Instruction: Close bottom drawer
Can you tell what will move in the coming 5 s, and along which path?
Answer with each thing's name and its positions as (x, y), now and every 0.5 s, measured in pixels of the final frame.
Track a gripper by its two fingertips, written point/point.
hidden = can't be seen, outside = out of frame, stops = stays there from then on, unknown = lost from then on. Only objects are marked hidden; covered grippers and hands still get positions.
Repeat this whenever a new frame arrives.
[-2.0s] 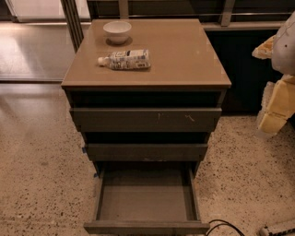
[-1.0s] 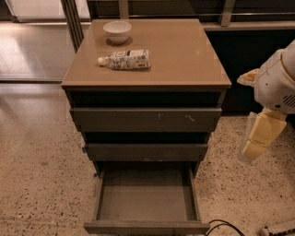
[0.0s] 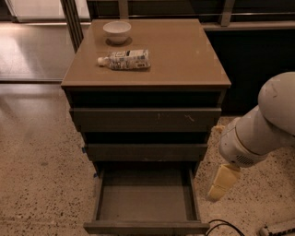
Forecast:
robot gripper with yellow fingers: (213, 128)/(210, 199) (213, 147)/(206, 217) (214, 160)/(205, 227) (211, 178)/(202, 234) (208, 190)/(200, 234) (204, 195)/(197, 234) (199, 201)/(193, 234) (194, 214)/(190, 232) (192, 220)/(192, 224) (190, 220)/(189, 224) (187, 219)/(187, 224)

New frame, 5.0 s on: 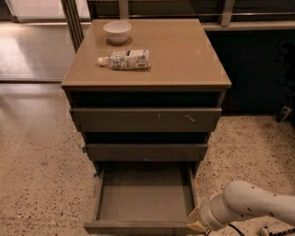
robot gripper with yellow fingers: (187, 219)/(187, 224) (187, 221)/(186, 226) (188, 222)/(187, 226) (192, 228)/(191, 233) (192, 234)/(192, 234) (190, 234)/(190, 234) (187, 234)/(186, 234) (182, 234)/(181, 234) (180, 234)/(180, 234) (177, 233)/(176, 234) (176, 232)/(175, 234)

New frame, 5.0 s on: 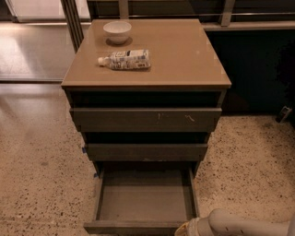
dark gray drawer: (147, 199) (147, 199) (147, 199) (147, 194) (147, 189) (147, 188) (147, 184) (147, 180) (147, 178) (147, 177) (147, 173)
robot gripper with yellow fingers: (176, 232)/(175, 234) (175, 231)/(174, 234) (178, 229)/(177, 233) (182, 222)/(182, 226) (185, 217)/(184, 221) (183, 214)/(182, 218) (183, 209)/(183, 212) (180, 206)/(179, 209) (178, 205)/(177, 208) (175, 200)/(174, 203) (172, 193)/(172, 196)

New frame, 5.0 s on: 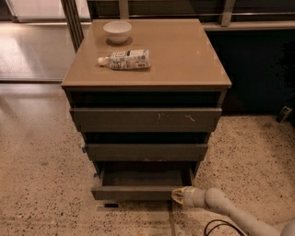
dark gray drawer: (147, 173) (147, 173) (147, 173) (147, 173) (147, 169) (147, 167) (147, 165) (147, 163) (147, 159) stops
robot gripper with yellow fingers: (172, 193)/(172, 196) (172, 190)/(172, 193) (171, 191)/(171, 195) (170, 192)/(170, 196) (171, 189)/(170, 192) (173, 185)/(172, 188) (173, 183)/(173, 186) (174, 179)/(173, 182) (174, 171)/(173, 173) (182, 170)/(181, 173) (196, 170)/(195, 172)

